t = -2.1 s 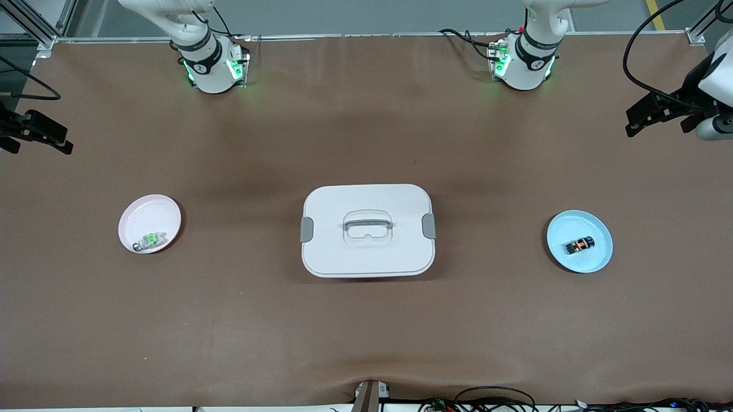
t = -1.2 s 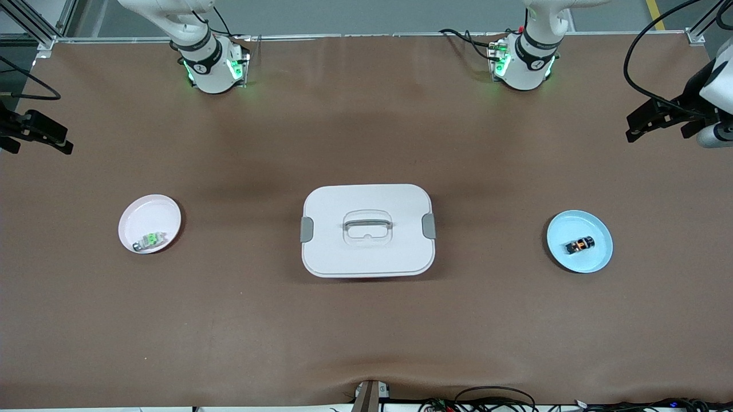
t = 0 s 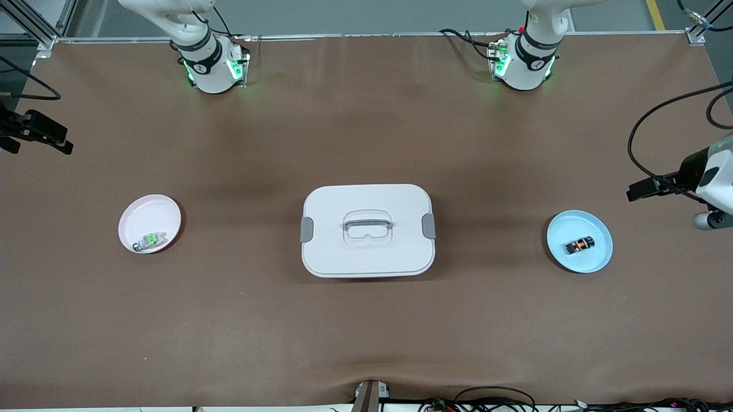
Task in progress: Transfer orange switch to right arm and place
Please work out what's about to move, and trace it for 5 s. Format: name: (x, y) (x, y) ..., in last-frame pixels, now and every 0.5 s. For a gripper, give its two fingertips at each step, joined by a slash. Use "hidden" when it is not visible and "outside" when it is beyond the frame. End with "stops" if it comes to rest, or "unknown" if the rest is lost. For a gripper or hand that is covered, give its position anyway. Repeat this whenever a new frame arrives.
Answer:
robot's left gripper: (631, 197)/(673, 190) (605, 215)/(642, 210) (584, 223)/(618, 217) (575, 235)/(606, 230) (568, 245)/(597, 239) (567, 245)/(595, 239) (569, 245)/(597, 239) (568, 246)/(595, 240) (567, 247)/(588, 242) (572, 251)/(593, 246) (578, 248)/(600, 242)

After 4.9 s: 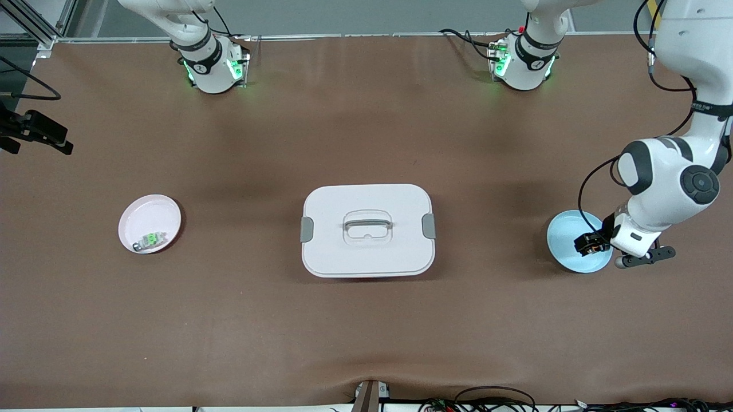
orange and black switch: (589, 246) (576, 240) (555, 236) (517, 229) (471, 216) (432, 195) (393, 173) (364, 156) (359, 149) (355, 144) (354, 143)
robot's left gripper: (579, 249)/(601, 244) (568, 241)/(591, 234) (550, 241)/(572, 233) (505, 234)/(528, 223) (464, 221)/(487, 209) (409, 197)/(430, 181) (377, 178)/(395, 158) (354, 160)/(371, 138) (347, 154)/(363, 132) stops
robot's right gripper: (20, 149)/(69, 150) (21, 150)/(70, 150) (75, 148)/(116, 143) (137, 141)/(171, 137) (191, 147)/(222, 146) (252, 141)/(280, 143) (289, 144)/(315, 146) (319, 145)/(344, 146) (335, 145)/(360, 146) (339, 146)/(364, 147) (341, 147)/(366, 148)

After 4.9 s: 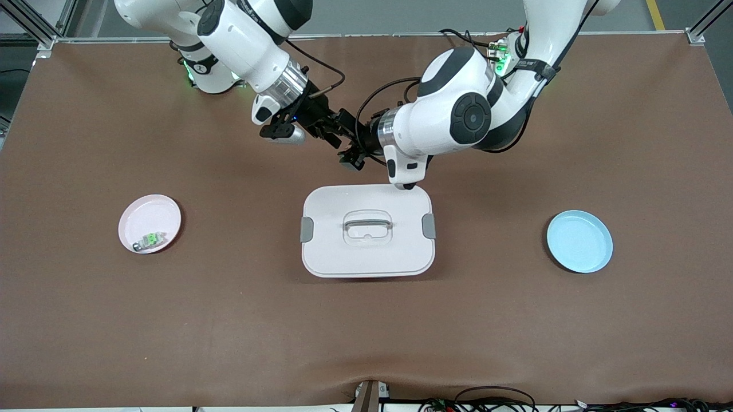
orange and black switch: (354, 143) (354, 142) (353, 141) (353, 141) (353, 141) (353, 141) (352, 142) (293, 154) (235, 166) (190, 178) (162, 189)
robot's left gripper: (342, 154)/(358, 132) (342, 157)/(357, 135) (343, 159)/(359, 137) (342, 160)/(358, 137) (342, 160)/(357, 137) (341, 160)/(357, 138) (336, 162)/(358, 132) (362, 180)/(383, 149) (438, 206)/(464, 180) (518, 210)/(554, 189) (583, 202)/(629, 187)
robot's right gripper: (340, 146)/(366, 147) (342, 147)/(367, 148) (345, 148)/(370, 149) (356, 150)/(369, 151) (356, 151)/(368, 151) (356, 151)/(368, 151) (355, 152)/(367, 152) (332, 149)/(345, 149) (239, 149)/(254, 145) (163, 172)/(179, 162) (125, 183)/(139, 170)

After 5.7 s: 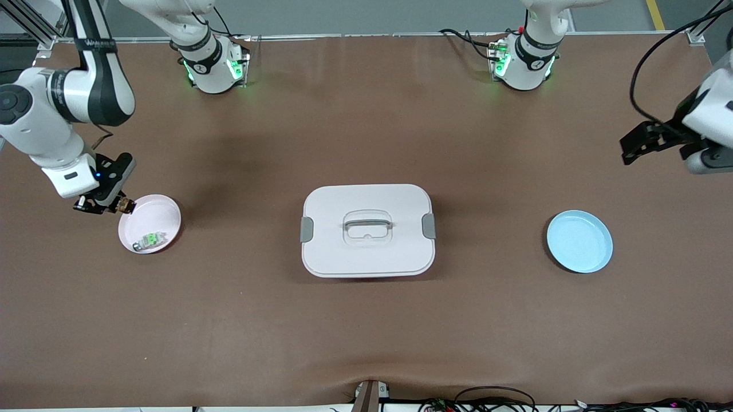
orange and black switch: (123, 206) (132, 209) (141, 211) (146, 213) stops
robot's left gripper: (627, 160)/(680, 155) (629, 145)/(681, 141) (626, 143)/(678, 141) stops
robot's right gripper: (111, 211)/(120, 197) (123, 219)/(130, 206) (134, 216)/(140, 204) (140, 221)/(145, 209) (143, 219)/(148, 207) (140, 222)/(148, 203) (126, 229)/(150, 207) (120, 227)/(153, 221) (111, 236)/(145, 235) (105, 235)/(141, 235) (86, 224)/(123, 224)

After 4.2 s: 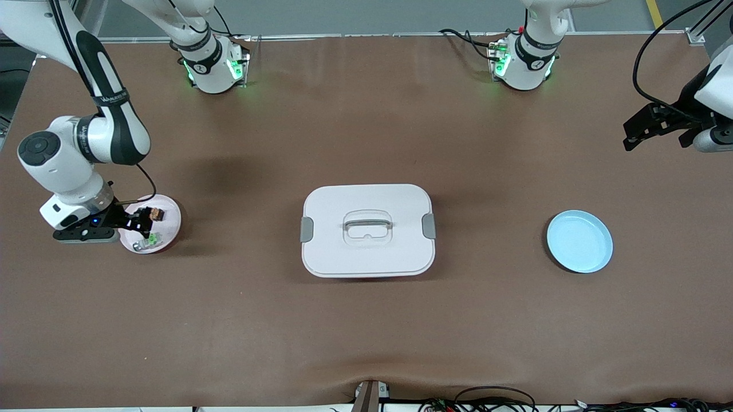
robot's left gripper: (628, 147)/(679, 144) (626, 147)/(677, 144) (624, 146)/(674, 144) (622, 146)/(673, 143) (622, 145)/(673, 143) (622, 145)/(673, 143) (622, 145)/(673, 143) (622, 143)/(673, 141) (626, 132)/(678, 131) (627, 124)/(680, 123) (629, 125)/(682, 125)
robot's right gripper: (109, 237)/(144, 236) (101, 236)/(138, 236) (78, 216)/(117, 216) (67, 195)/(107, 198) (59, 170)/(100, 176) (50, 153)/(93, 157) (26, 148)/(73, 151) stops

